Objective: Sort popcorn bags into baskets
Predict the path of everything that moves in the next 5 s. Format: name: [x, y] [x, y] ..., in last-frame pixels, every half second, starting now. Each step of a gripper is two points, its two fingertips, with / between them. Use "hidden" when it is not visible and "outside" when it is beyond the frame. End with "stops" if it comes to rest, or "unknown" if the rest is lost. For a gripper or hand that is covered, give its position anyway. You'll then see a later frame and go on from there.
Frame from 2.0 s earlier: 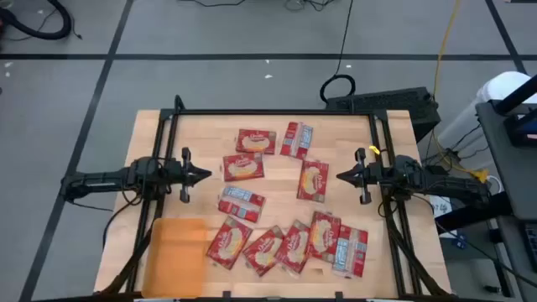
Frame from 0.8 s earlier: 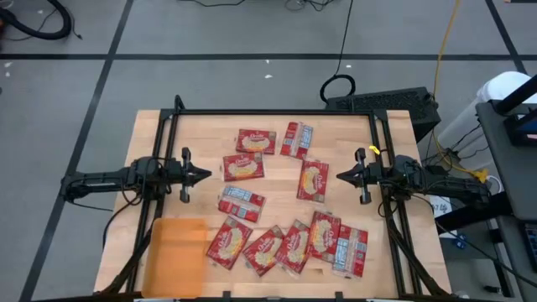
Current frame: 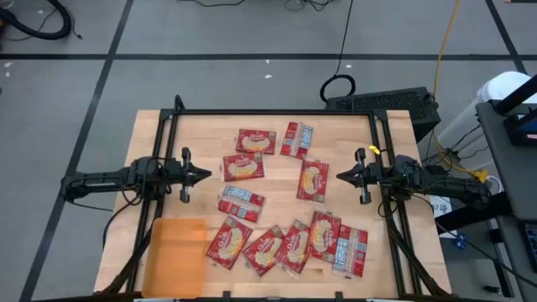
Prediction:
red popcorn bag: [243, 167] [243, 167] [243, 167] [243, 167] [243, 167] [243, 167] [243, 167] [243, 167] [246, 165] [254, 161] [258, 161]
robot's left gripper: [212, 174]/[212, 175] [212, 174]/[212, 175] [212, 173]/[212, 175] [211, 170]/[211, 172] [208, 152]/[209, 153] [220, 162]/[223, 170] [222, 168]/[227, 182] [226, 168]/[231, 180] [232, 174]/[233, 175] [243, 157]/[243, 157] [247, 154]/[247, 154]
robot's right gripper: [336, 178]/[336, 178] [336, 178]/[336, 178] [336, 178]/[336, 178] [336, 178]/[336, 178] [336, 178]/[336, 178] [337, 177]/[337, 177] [336, 171]/[336, 171] [335, 173]/[335, 173] [333, 173]/[333, 173] [332, 170]/[332, 168] [303, 175]/[306, 165]

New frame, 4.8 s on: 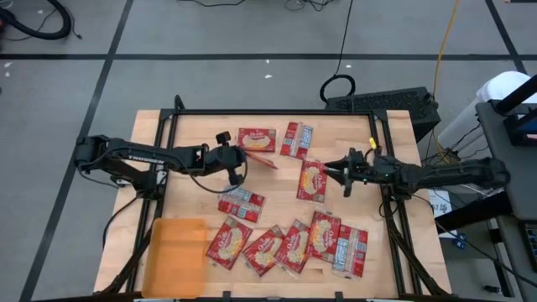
red popcorn bag: [258, 159] [258, 163] [258, 165] [259, 165] [260, 164] [258, 166] [254, 172] [251, 177] [248, 179] [236, 178] [217, 202]
robot's left gripper: [247, 154]/[247, 154] [248, 155]/[248, 155] [244, 158]/[245, 160] [243, 164]/[244, 166] [246, 163]/[246, 164] [241, 153]/[242, 154] [239, 156]/[243, 166] [242, 166]/[241, 178] [242, 174]/[241, 175] [224, 168]/[224, 169] [212, 197]/[212, 198]
robot's right gripper: [321, 171]/[322, 165] [277, 174]/[281, 162] [273, 182]/[275, 171] [278, 181]/[280, 169] [276, 172]/[276, 168] [274, 166]/[274, 166] [274, 172]/[274, 172] [271, 180]/[271, 180] [270, 178]/[270, 178] [269, 180]/[272, 173] [264, 192]/[267, 183]

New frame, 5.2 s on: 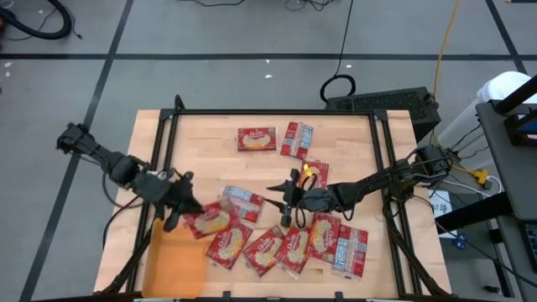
red popcorn bag: [210, 218] [186, 239] [169, 263] [175, 267] [179, 273] [179, 278] [176, 280] [179, 273] stops
robot's left gripper: [205, 213]/[204, 214] [181, 231]/[181, 232] [168, 256]/[168, 257] [174, 262]/[173, 264] [174, 268]/[173, 271] [177, 271]/[176, 278] [169, 271]/[168, 283] [192, 222]/[192, 235] [216, 191]/[219, 202] [215, 198]/[219, 209] [220, 200]/[224, 215]
robot's right gripper: [265, 199]/[267, 189] [272, 214]/[273, 205] [278, 217]/[279, 208] [277, 217]/[278, 208] [277, 217]/[278, 208] [277, 217]/[278, 208] [277, 217]/[278, 208] [273, 212]/[274, 201] [266, 202]/[268, 189] [269, 201]/[270, 188] [273, 202]/[274, 189]

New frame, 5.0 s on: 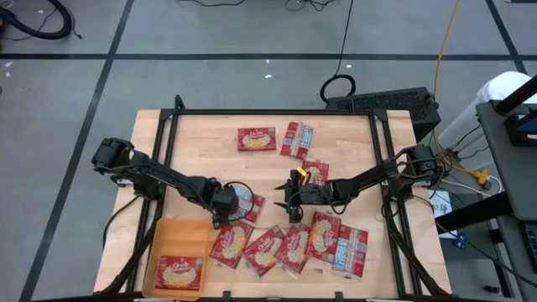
red popcorn bag: [241, 204] [245, 190] [250, 179] [254, 187] [257, 195] [258, 200] [259, 204] [259, 211] [256, 216] [247, 220] [238, 224]
robot's left gripper: [220, 200]/[224, 215] [230, 202]/[231, 202] [236, 193]/[236, 193] [236, 203]/[236, 204] [240, 205]/[240, 208] [242, 186]/[244, 196] [247, 196]/[248, 213] [250, 209]/[250, 227] [256, 210]/[255, 228] [261, 215]/[260, 224] [244, 216]/[244, 218]
robot's right gripper: [273, 202]/[274, 189] [271, 207]/[272, 193] [272, 203]/[274, 190] [273, 200]/[273, 187] [268, 199]/[268, 196] [270, 199]/[270, 198] [269, 205]/[270, 205] [271, 215]/[271, 214] [270, 215]/[270, 214] [270, 216]/[271, 215] [271, 219]/[272, 213]

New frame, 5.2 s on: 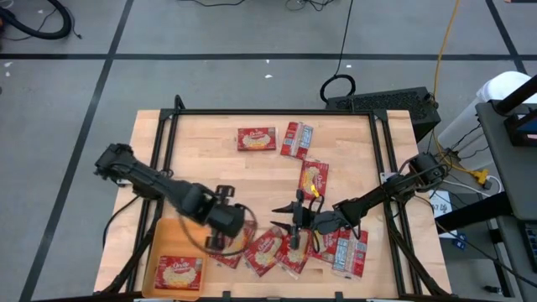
red popcorn bag: [234, 226] [198, 234] [182, 241] [182, 246] [180, 244] [182, 242] stops
robot's left gripper: [230, 220]/[230, 221] [189, 232]/[189, 234] [176, 237]/[176, 239] [180, 242]/[179, 244] [179, 237]/[179, 240] [178, 217]/[178, 229] [189, 211]/[191, 219] [221, 212]/[223, 220] [239, 196]/[242, 203] [245, 198]/[248, 205] [249, 201]/[252, 207]
robot's right gripper: [270, 221]/[272, 211] [270, 222]/[272, 211] [270, 222]/[272, 211] [270, 221]/[272, 211] [270, 221]/[272, 211] [270, 221]/[272, 211] [273, 214]/[276, 204] [297, 207]/[301, 198] [314, 199]/[321, 193] [316, 189]/[327, 183] [314, 189]/[322, 185]

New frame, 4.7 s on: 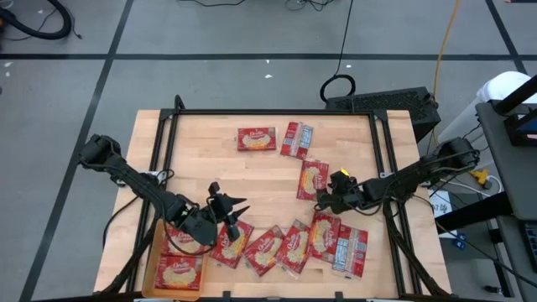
red popcorn bag: [313, 180] [310, 180] [302, 185] [295, 189] [287, 193] [279, 192] [274, 192] stops
robot's left gripper: [247, 200]/[250, 206] [250, 201]/[253, 208] [253, 191]/[256, 197] [261, 179]/[265, 191] [279, 175]/[282, 190] [279, 183]/[279, 185] [258, 186]/[258, 187] [259, 189]/[259, 192] [260, 189]/[260, 192] [260, 190]/[260, 192] [256, 188]/[256, 196]
robot's right gripper: [316, 189]/[327, 184] [318, 187]/[323, 184] [312, 181]/[312, 181] [305, 185]/[305, 185] [297, 188]/[297, 188] [297, 188]/[297, 186] [296, 193]/[298, 181] [292, 199]/[293, 186] [286, 198]/[287, 184] [287, 194]/[287, 188] [285, 195]/[285, 194]

